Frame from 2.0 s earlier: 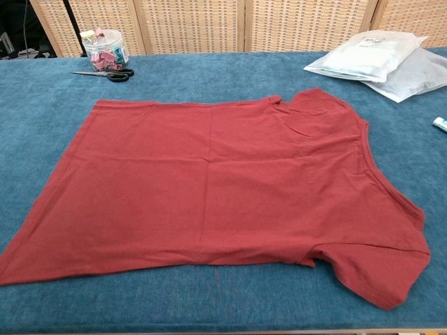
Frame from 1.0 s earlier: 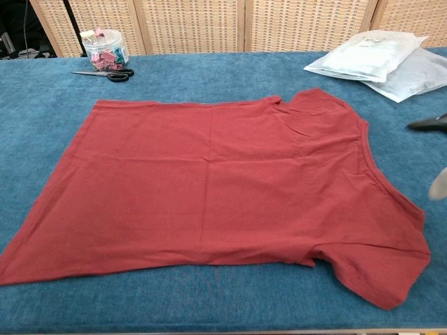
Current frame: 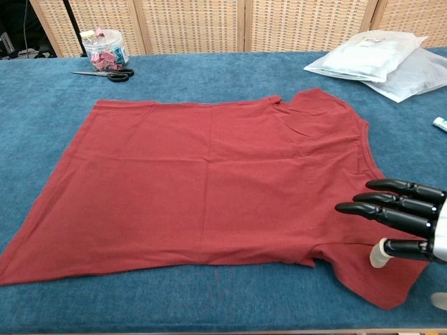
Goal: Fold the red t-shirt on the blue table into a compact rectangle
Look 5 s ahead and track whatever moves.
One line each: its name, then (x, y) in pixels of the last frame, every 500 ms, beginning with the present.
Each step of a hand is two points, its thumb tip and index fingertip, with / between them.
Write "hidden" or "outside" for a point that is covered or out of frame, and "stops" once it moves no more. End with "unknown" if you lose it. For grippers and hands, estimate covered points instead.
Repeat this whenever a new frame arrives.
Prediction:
red t-shirt: (221, 191) (221, 191) (221, 191) (221, 191) (221, 191) (221, 191) (221, 191) (221, 190) (221, 190) (221, 190) (221, 200)
left robot hand: outside outside outside outside outside (0, 271)/(0, 243) (0, 271)/(9, 248) (8, 261)/(15, 248) (10, 254)/(15, 248) (5, 254)/(10, 250) (1, 266)/(5, 261)
right robot hand: (432, 299)/(377, 265) (404, 292)/(361, 265) (390, 273)/(374, 269) (389, 274)/(375, 270) (394, 278)/(380, 273) (396, 272)/(382, 267) (397, 266)/(385, 262) (398, 263)/(386, 259) (398, 263)/(386, 259) (399, 266)/(387, 261) (413, 289)/(401, 283)

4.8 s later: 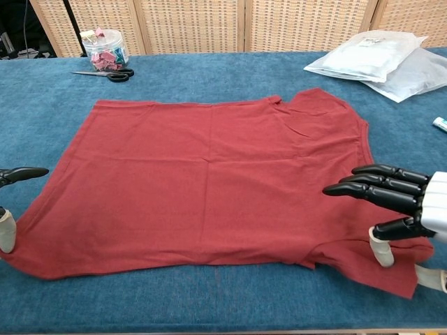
red t-shirt: (221, 191) (221, 213) (221, 240) (222, 254) (222, 254) (223, 245) (227, 217) (228, 202) (223, 196) stops
left robot hand: (2, 255)/(7, 251) (0, 282)/(1, 276) outside outside outside outside (27, 170)/(32, 164) (56, 143)/(60, 137) (65, 140)/(73, 129) (68, 140)/(83, 109) (67, 143)/(82, 102)
right robot hand: (400, 269)/(388, 265) (433, 318)/(420, 312) (446, 334)/(444, 333) (446, 334)/(446, 334) (446, 316)/(446, 311) (441, 272)/(438, 262) (405, 166)/(392, 159) (369, 142)/(360, 135) (365, 141)/(344, 113) (403, 134)/(364, 70) (444, 108)/(404, 39)

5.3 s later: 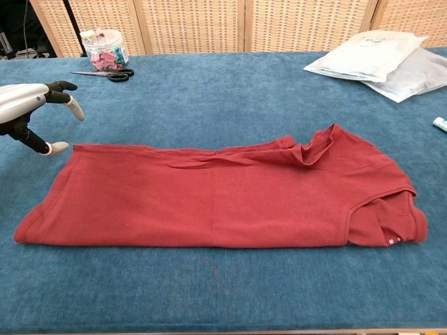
red t-shirt: (223, 195) (223, 195) (223, 195) (223, 195) (209, 189) (133, 170) (78, 159) (73, 155) (103, 155) (120, 155) (124, 154)
left robot hand: (68, 144)/(82, 119) (80, 153)/(94, 131) (84, 157)/(92, 143) (84, 155)/(86, 147) (68, 146)/(71, 138) outside outside outside (53, 88)/(55, 78) (106, 79)/(107, 69) (140, 87)/(141, 78)

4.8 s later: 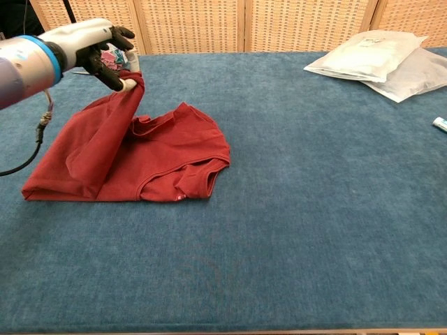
left robot hand: (135, 82)/(135, 73) (149, 95)/(149, 86) (171, 113)/(176, 70) (161, 114)/(172, 55) (98, 139)/(120, 96) (73, 164)/(99, 133) (81, 178)/(103, 153) (97, 181)/(114, 162) (109, 173)/(118, 166) (120, 165)/(128, 162) (144, 172)/(154, 172)

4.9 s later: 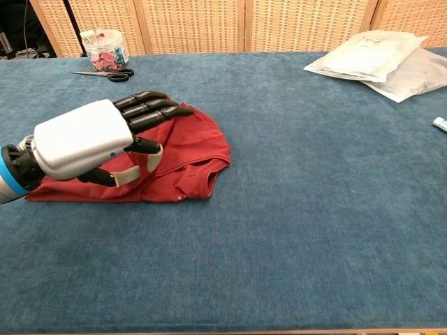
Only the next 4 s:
left robot hand: (140, 170)/(150, 170) (161, 177)/(168, 179) (177, 184)/(186, 184) (179, 160)/(214, 124) (177, 133)/(226, 61) (166, 147)/(203, 77) (180, 157)/(220, 91) (162, 129)/(194, 52) outside

